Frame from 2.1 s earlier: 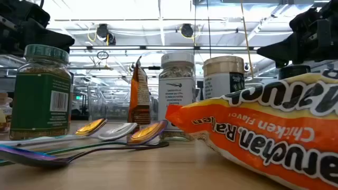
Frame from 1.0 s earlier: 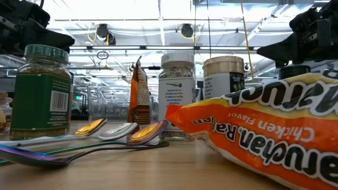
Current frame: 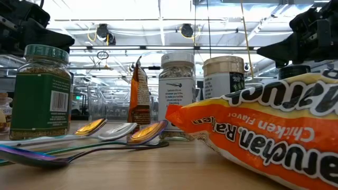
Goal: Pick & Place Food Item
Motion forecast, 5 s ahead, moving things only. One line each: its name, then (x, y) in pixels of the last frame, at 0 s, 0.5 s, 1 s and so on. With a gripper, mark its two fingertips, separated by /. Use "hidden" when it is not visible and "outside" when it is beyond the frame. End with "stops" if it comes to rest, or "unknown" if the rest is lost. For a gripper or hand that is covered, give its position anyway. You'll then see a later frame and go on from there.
robot's left gripper: (73, 42)/(70, 40) (73, 42)/(70, 40) (73, 42)/(70, 40) (73, 42)/(70, 40) (73, 42)/(70, 40) (73, 14)/(70, 10) (73, 16)/(70, 13) (79, 18)/(77, 15) (85, 24)/(84, 22) (85, 33)/(78, 12) (76, 67)/(64, 44)

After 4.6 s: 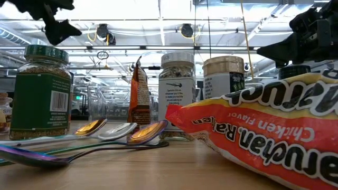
red spice jar with black lid: (61, 102) (61, 102) (62, 101) (69, 89) (96, 59) (123, 55) (128, 78) hidden hidden hidden hidden
robot's left gripper: (82, 37)/(74, 11) (73, 73)/(60, 52) (66, 94)/(50, 80) (68, 91)/(60, 84) (105, 41)/(105, 35) (119, 48)/(123, 46) (131, 88)/(135, 87) (134, 101)/(139, 100) (130, 100)/(138, 101) (123, 66)/(131, 64) (103, 27)/(104, 13)

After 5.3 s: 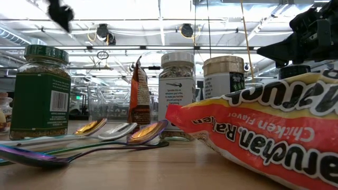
small cork-topped spice jar: (2, 113) (2, 113) (3, 113) (5, 113) (6, 113) (7, 113) (8, 113) (10, 112) (29, 97) (90, 52) (108, 55)
robot's left gripper: (66, 36)/(57, 16) (8, 89)/outside (8, 104)/outside (25, 112)/outside (17, 112)/outside (17, 112)/outside (30, 111)/outside (32, 109)/(2, 107) (45, 91)/(27, 89) (103, 37)/(99, 35) (115, 41)/(117, 40)

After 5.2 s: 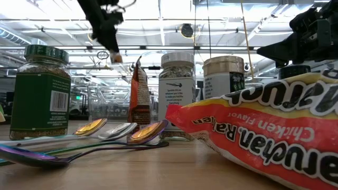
small cork-topped spice jar: (116, 56) (115, 91) (116, 108) (115, 112) stops
clear plastic bin: (119, 105) (119, 105) (119, 105) (109, 105) (106, 105) (106, 105) (106, 105) (108, 105) (112, 105) stops
robot's left gripper: (115, 55)/(118, 54) (115, 90)/(119, 89) (115, 106)/(119, 105) (114, 110)/(119, 110) (111, 110)/(119, 110) (111, 90)/(119, 90) (73, 83)/(83, 83) (63, 100)/(74, 100) (71, 99)/(81, 98) (71, 95)/(80, 94) (92, 60)/(95, 53)

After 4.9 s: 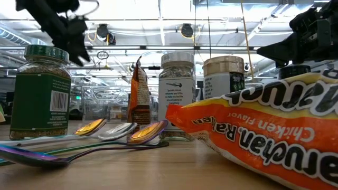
green-labelled herb jar: (42, 93) (42, 93) (42, 93) (45, 94) (47, 94) (49, 94) (83, 53) (112, 26) (121, 53) (129, 79) (129, 99)
robot's left gripper: (85, 66)/(91, 61) (99, 64)/(99, 52) (98, 5)/outside (81, 30)/(44, 6) (69, 65)/(22, 48) (77, 71)/(43, 59) (88, 43)/(68, 28) (118, 9)/(114, 2) (122, 41)/(122, 38) (132, 70)/(133, 67) (133, 89)/(134, 87)

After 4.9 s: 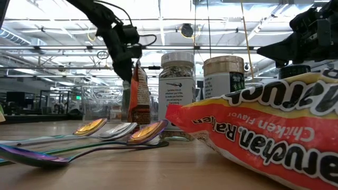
green-labelled herb jar: (129, 98) (127, 106) stops
orange food pouch: (139, 97) (139, 97) (139, 97) (139, 97) (139, 97) (139, 97) (139, 97) (137, 97) (136, 97) (129, 75) (123, 53)
robot's left gripper: (131, 86)/(133, 85) (130, 95)/(131, 94) (134, 94)/(136, 93) (132, 84)/(135, 84) (134, 61)/(133, 52) (131, 50)/(130, 28) (133, 70)/(140, 58) (138, 79)/(148, 68) (132, 87)/(142, 76) (126, 83)/(128, 82) (125, 48)/(125, 48)

